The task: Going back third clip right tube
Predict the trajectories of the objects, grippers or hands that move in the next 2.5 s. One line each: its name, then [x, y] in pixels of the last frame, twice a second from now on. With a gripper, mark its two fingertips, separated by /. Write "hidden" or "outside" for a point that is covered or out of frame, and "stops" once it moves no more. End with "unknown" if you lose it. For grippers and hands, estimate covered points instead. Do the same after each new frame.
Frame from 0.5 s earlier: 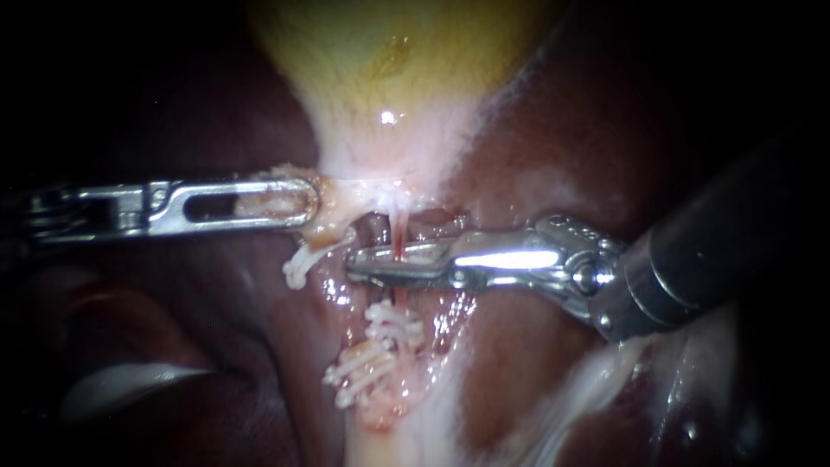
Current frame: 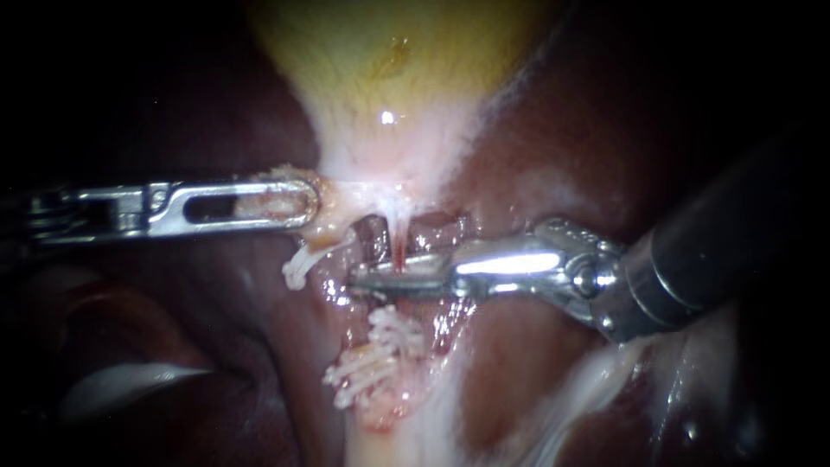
white surgical clip: [393, 276] [397, 266] [402, 265] [402, 265] [405, 264] [409, 262]
left gripper: [319, 205]/[314, 196] [320, 208]/[315, 198] [322, 209]/[316, 200] [320, 209]/[315, 200] [329, 211]/[323, 202] [341, 211]/[336, 202]
right gripper: [353, 274]/[350, 285] [362, 256]/[348, 310] [384, 235]/[380, 293] [464, 206]/[467, 285] [492, 222]/[497, 305] [499, 227]/[504, 310]

